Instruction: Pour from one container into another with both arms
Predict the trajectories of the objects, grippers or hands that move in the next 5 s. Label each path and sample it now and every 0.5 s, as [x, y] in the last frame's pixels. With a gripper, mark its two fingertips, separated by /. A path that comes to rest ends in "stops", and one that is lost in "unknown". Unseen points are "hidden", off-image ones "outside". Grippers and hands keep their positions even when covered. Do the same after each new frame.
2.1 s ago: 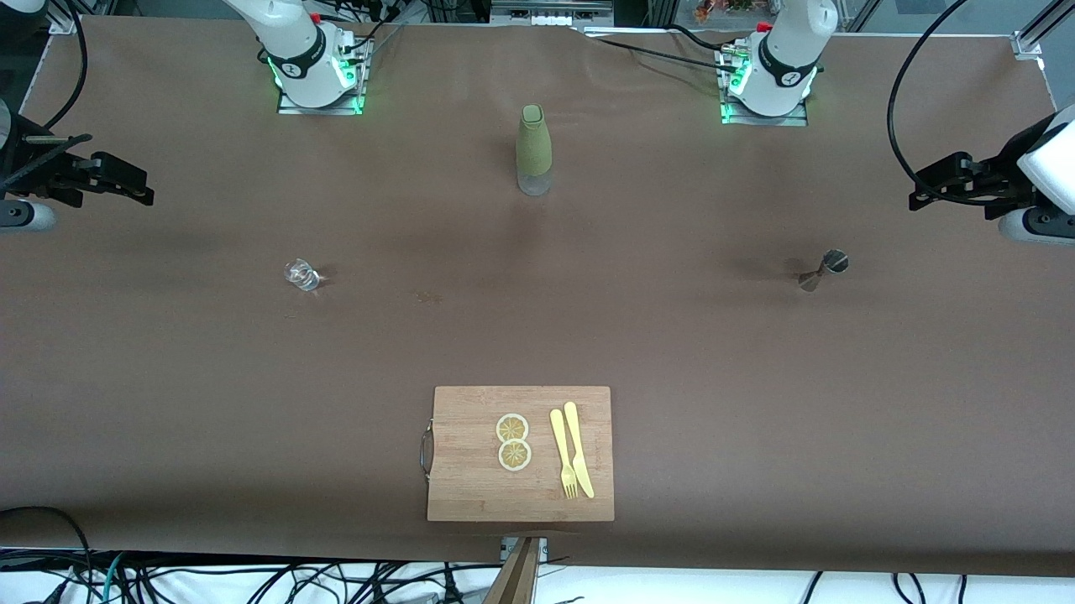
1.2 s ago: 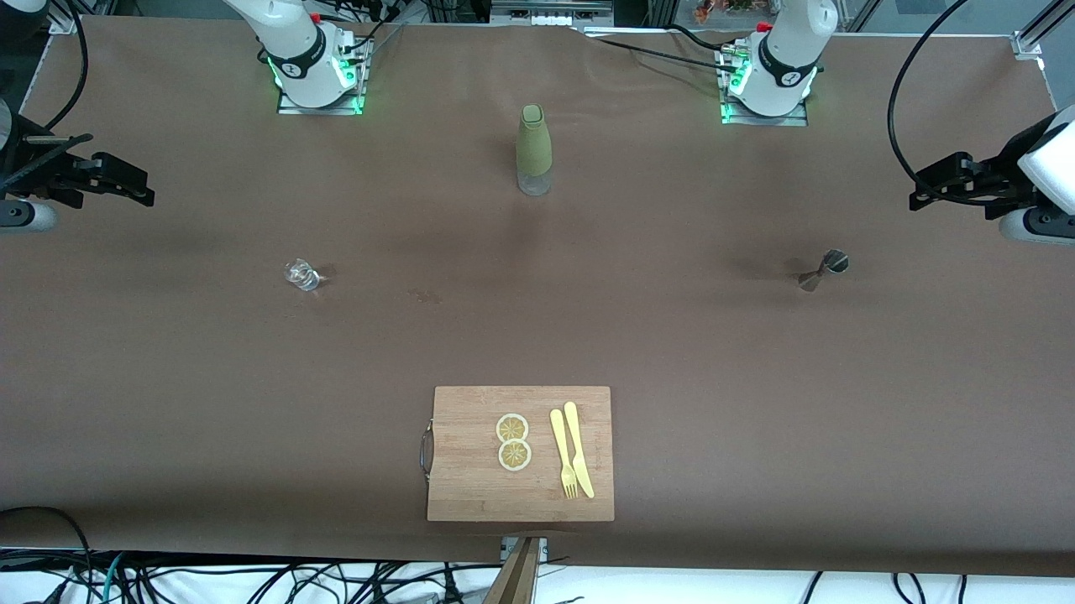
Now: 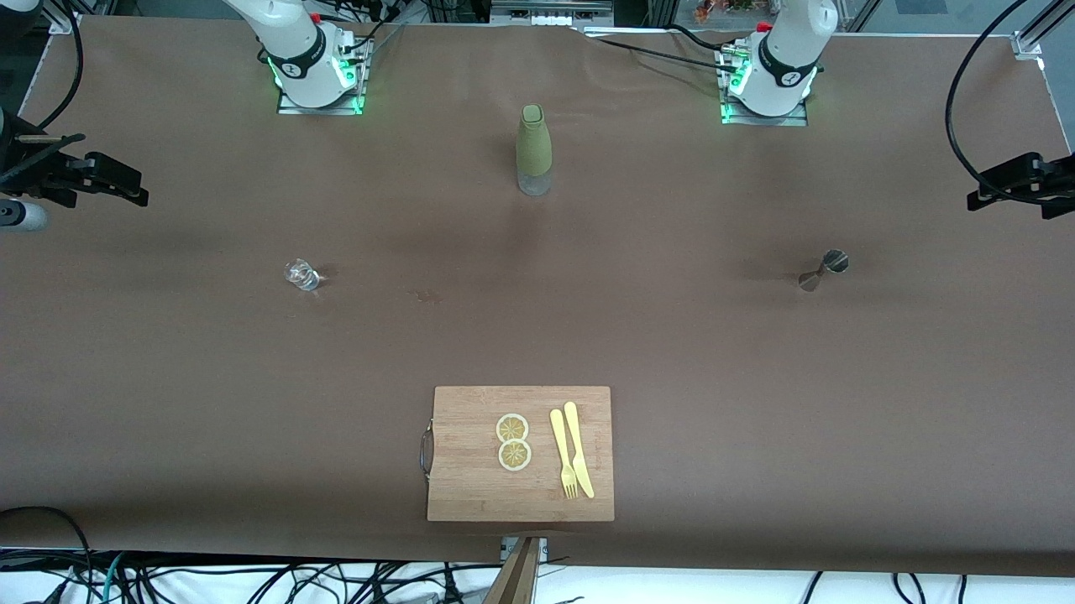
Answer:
robot's left gripper: [972, 203]/[1041, 210] [986, 200]/[1054, 211] [988, 200]/[1056, 212] [987, 200]/[1055, 213] [980, 201]/[1047, 214] [972, 201]/[1040, 216] [975, 201]/[1042, 216] [1000, 207]/[1043, 237] [958, 225]/[968, 271] [889, 243]/[889, 290] [860, 241]/[861, 284]
robot's right gripper: [75, 201]/[142, 199] [74, 201]/[141, 200] [75, 202]/[142, 201] [78, 204]/[145, 203] [84, 207]/[150, 206] [89, 204]/[153, 201] [78, 214]/[138, 197] [90, 238]/[132, 200] [155, 249]/[173, 202] [224, 277]/[230, 231] [278, 289]/[283, 248]

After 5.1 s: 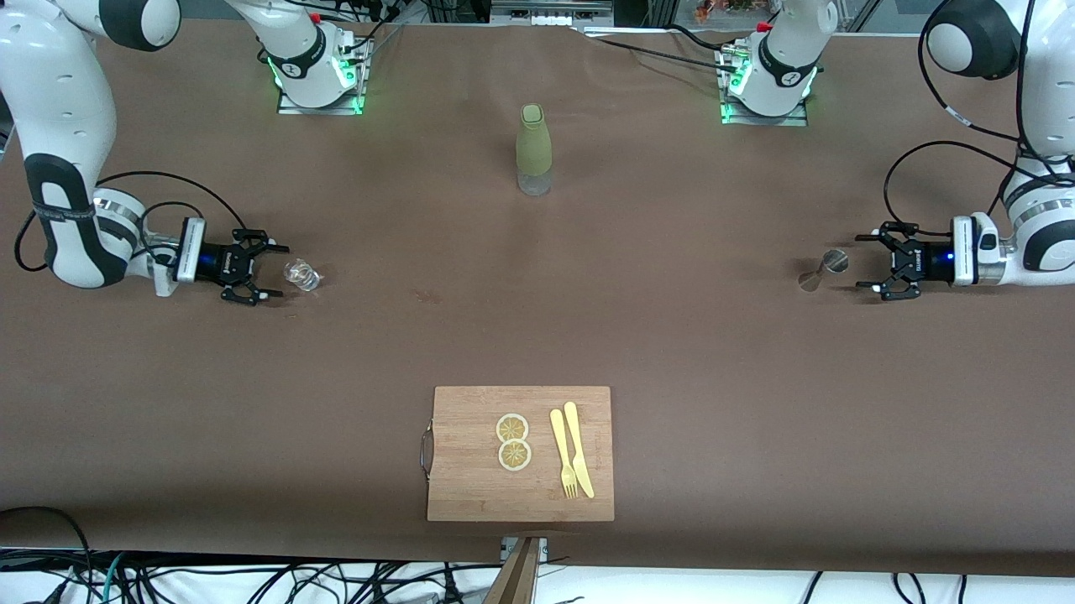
small clear glass: [304, 275] [304, 275] [306, 275] [307, 275] [302, 281] [299, 289] [300, 300] [293, 306] [285, 302] [306, 293] [343, 283]
metal jigger: [823, 270] [823, 270] [823, 270] [823, 270] [823, 270] [821, 271] [816, 274] [747, 293] [635, 305] [562, 302] [516, 297]
robot's left gripper: [856, 241]/[856, 284] [840, 249]/[843, 290] [823, 251]/[825, 292] [817, 252]/[818, 288] [814, 255]/[814, 283] [812, 258]/[813, 278] [811, 265]/[811, 275] [746, 290]/[745, 299] [619, 303]/[619, 313] [539, 303]/[539, 313] [491, 289]/[490, 299]
robot's right gripper: [283, 292]/[289, 251] [314, 304]/[319, 264] [323, 302]/[326, 261] [329, 294]/[331, 261] [331, 284]/[332, 275] [331, 292]/[331, 285] [337, 303]/[336, 296] [333, 309]/[332, 302] [312, 305]/[312, 297] [353, 297]/[352, 288] [393, 294]/[392, 285]

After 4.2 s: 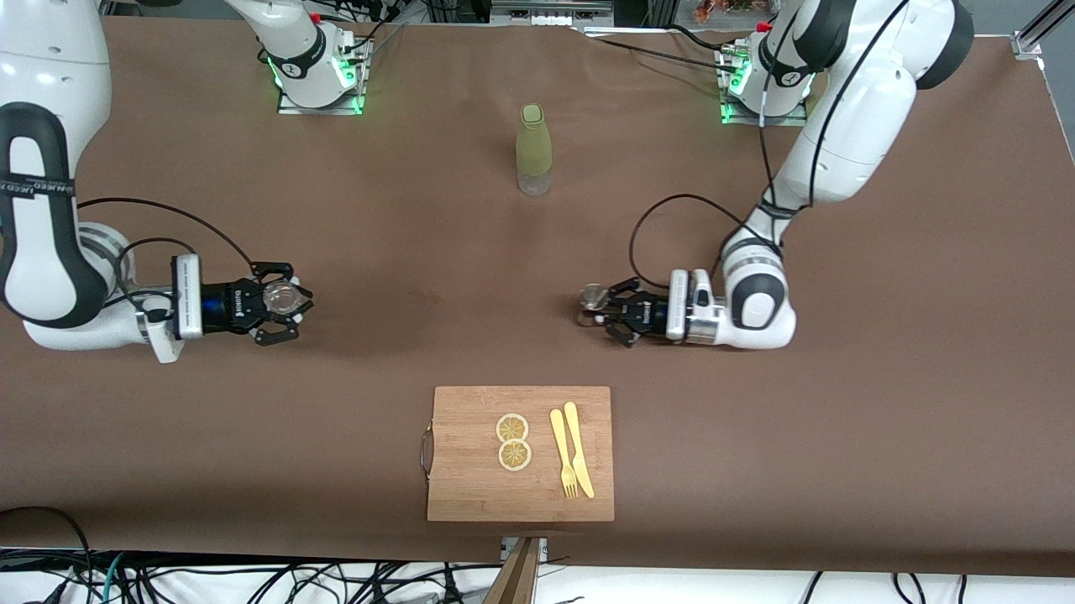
small clear glass: [284, 299] [320, 289] [357, 279] [391, 270] [393, 264] [393, 269] [392, 270] [389, 265] [388, 265] [402, 264] [403, 262]
metal jigger: [591, 305] [545, 300] [498, 295] [453, 290] [446, 291] stops
robot's left gripper: [585, 304]/[584, 313] [516, 295]/[516, 305] [472, 288]/[472, 298] [447, 287]/[447, 298] [441, 288]/[442, 298] stops
robot's right gripper: [322, 302]/[321, 293] [373, 294]/[373, 286] [405, 289]/[405, 281] [424, 278]/[424, 269] [424, 275]/[424, 266] [429, 279]/[429, 270] [416, 284]/[417, 275] [415, 277]/[416, 269] [413, 281]/[413, 272] [424, 281]/[425, 273] [426, 279]/[426, 271]

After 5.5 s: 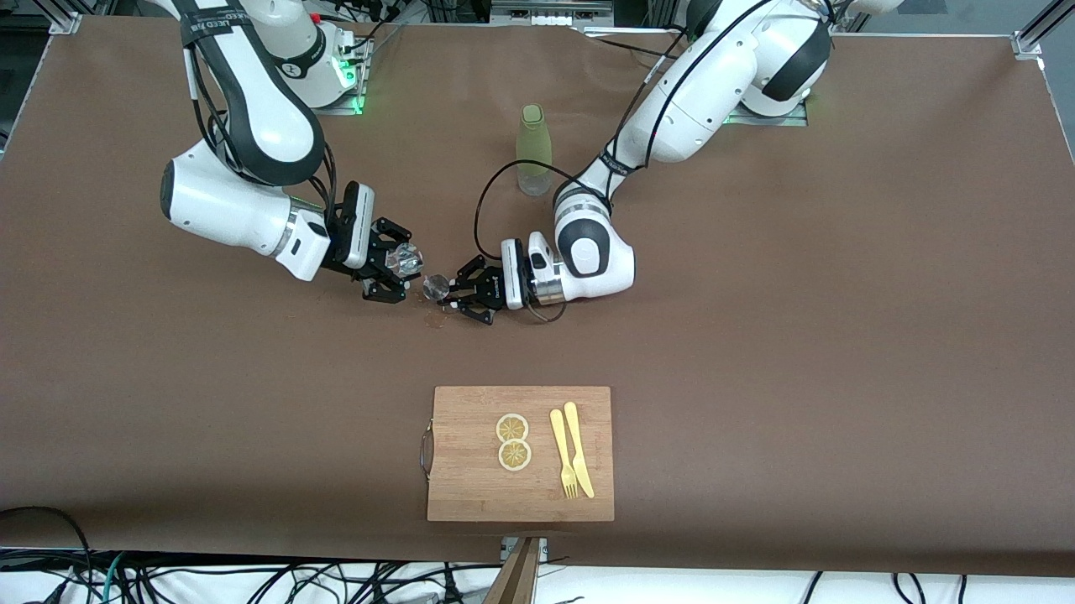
small clear glass: [403, 262] [400, 259] [376, 244] [352, 230] [294, 250] [288, 264] [296, 277] [305, 290] [313, 304] stops
metal jigger: [440, 295] [440, 296] [443, 300] [446, 305] [481, 311] [531, 308] [621, 298] [716, 287] [782, 277] stops
robot's left gripper: [436, 294]/[437, 304] [436, 294]/[437, 304] [435, 294]/[436, 304] [439, 304]/[440, 314] [470, 311]/[471, 321] [520, 308]/[520, 318] [607, 308]/[607, 318] [709, 288]/[708, 298] [772, 276]/[771, 286] stops
robot's right gripper: [425, 279]/[426, 271] [423, 279]/[424, 271] [420, 263]/[421, 254] [392, 242]/[392, 233] [328, 260]/[328, 252] [319, 273]/[320, 265] [331, 281]/[331, 274] [335, 296]/[336, 289] [345, 311]/[345, 304] [335, 327]/[337, 297] [299, 332]/[306, 292]

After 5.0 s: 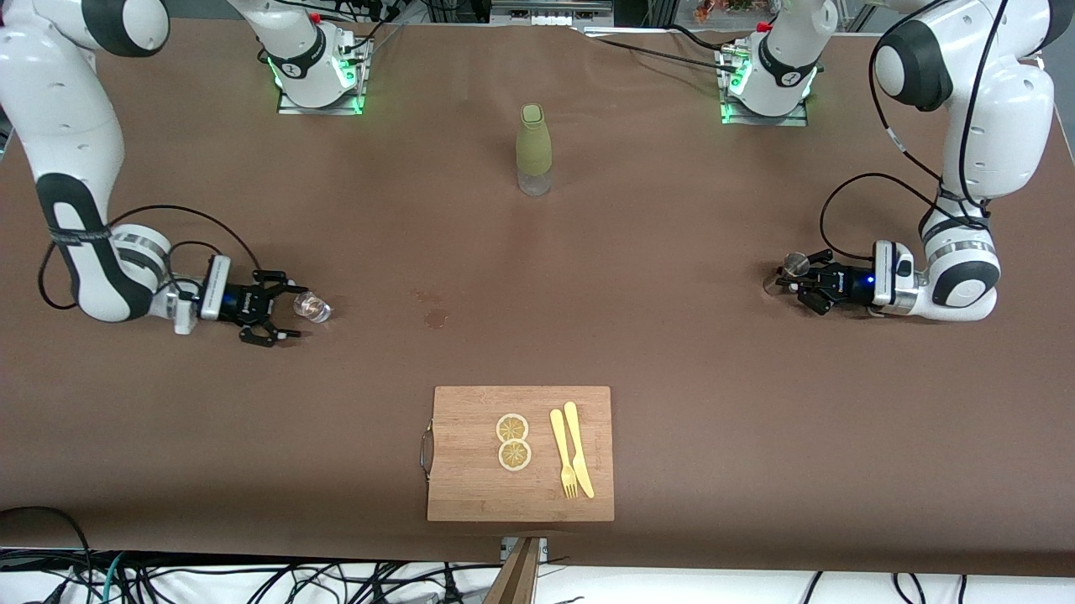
robot's left gripper: [776, 273]/[776, 281] [780, 269]/[779, 289] [826, 271]/[821, 313] [829, 292]/[825, 336] [817, 300]/[825, 341] [850, 276]/[880, 324] [902, 282]/[943, 330] [898, 271]/[956, 287] [905, 223]/[973, 229] [904, 223]/[976, 228] [913, 235]/[983, 239]
robot's right gripper: [302, 333]/[309, 293] [259, 310]/[266, 269] [203, 294]/[214, 247] [155, 268]/[175, 220] [95, 221]/[131, 180] [76, 204]/[127, 179] [78, 203]/[140, 193] [64, 208]/[128, 199] [74, 209]/[139, 204] [87, 214]/[153, 210] [91, 216]/[156, 212]

